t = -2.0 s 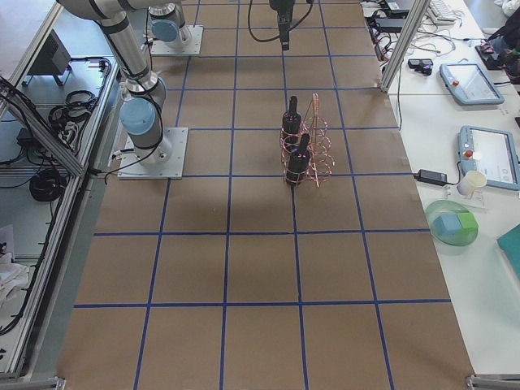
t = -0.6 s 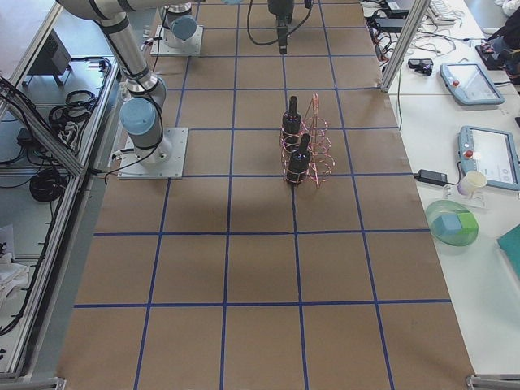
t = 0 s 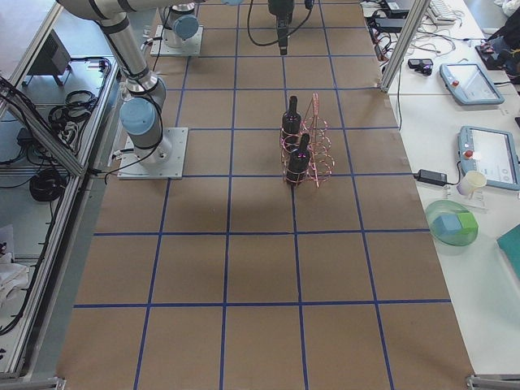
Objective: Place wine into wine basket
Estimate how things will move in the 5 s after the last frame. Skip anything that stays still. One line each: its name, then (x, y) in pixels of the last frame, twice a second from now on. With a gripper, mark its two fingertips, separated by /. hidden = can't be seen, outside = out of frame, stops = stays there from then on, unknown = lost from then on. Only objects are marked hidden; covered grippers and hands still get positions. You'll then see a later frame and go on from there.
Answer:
robot's left gripper: outside outside outside outside outside outside outside outside (260, 11)/(261, 14) (247, 30)/(247, 34) (246, 37)/(246, 41)

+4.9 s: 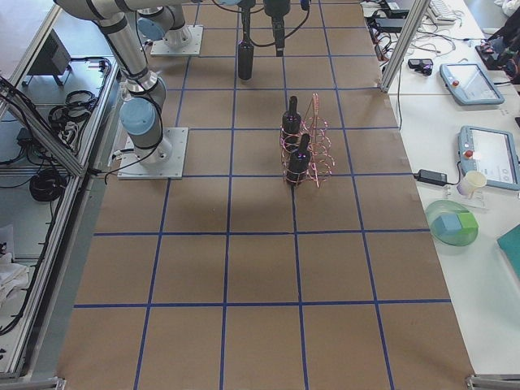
robot's left gripper: (246, 37)/(246, 41) (245, 38)/(246, 42) (245, 39)/(246, 43) (245, 36)/(246, 43) (257, 18)/(260, 27) outside outside outside stops
robot's right gripper: (278, 40)/(280, 56) (278, 42)/(280, 58) (278, 42)/(280, 58) (276, 42)/(278, 58) (276, 42)/(278, 58) (275, 36)/(276, 51) (270, 24)/(269, 38) (258, 17)/(256, 30) (249, 19)/(246, 31) (247, 26)/(245, 38) (246, 29)/(244, 41)

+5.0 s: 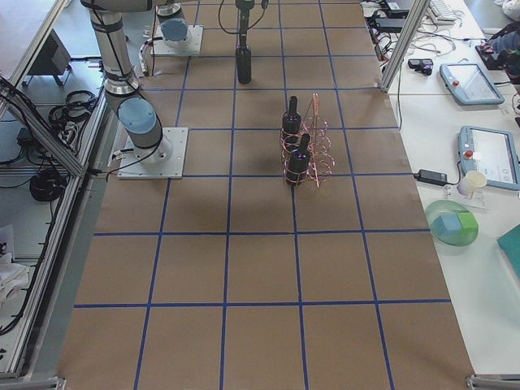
dark wine bottle: (244, 60) (244, 60) (244, 60) (244, 60) (244, 59) (246, 55) (252, 54) (258, 58) (255, 66) (255, 78) (255, 91)
robot's right gripper: (246, 30)/(244, 41) (245, 35)/(243, 46) (244, 35)/(243, 45) (244, 36)/(242, 45) (243, 40)/(243, 44) (245, 37)/(244, 41) (252, 30)/(252, 35) (259, 35)/(260, 40) (258, 40)/(260, 45) (246, 48)/(248, 53) (252, 63)/(256, 69)

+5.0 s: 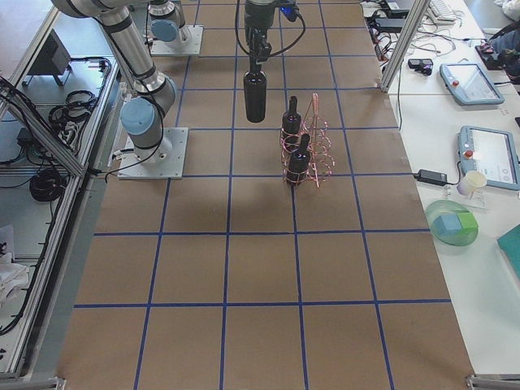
dark wine bottle: (255, 92) (276, 103) (285, 111) (293, 119) (297, 125) (298, 128) (298, 131) (298, 134) (298, 136) stops
robot's right gripper: (253, 64)/(257, 70) (274, 76)/(279, 82) (289, 87)/(294, 93) (296, 96)/(301, 102) (297, 101)/(302, 107) (301, 104)/(306, 110) (300, 106)/(306, 112) (301, 110)/(306, 116) (301, 114)/(306, 120) (300, 116)/(305, 122) (298, 118)/(303, 124)

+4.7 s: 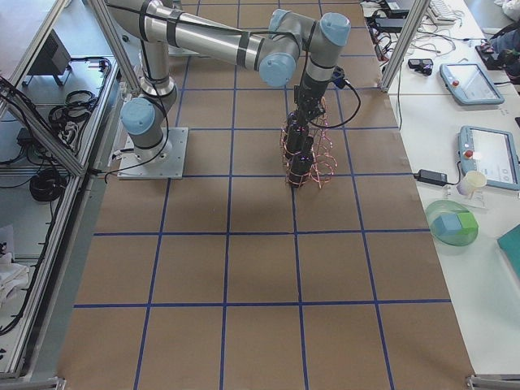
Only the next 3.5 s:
robot's right gripper: (299, 117)/(304, 123) (298, 117)/(303, 124) (295, 112)/(304, 124) (285, 94)/(297, 113) (279, 64)/(280, 82) (274, 37)/(270, 54) (270, 37)/(266, 53) (270, 39)/(267, 55)

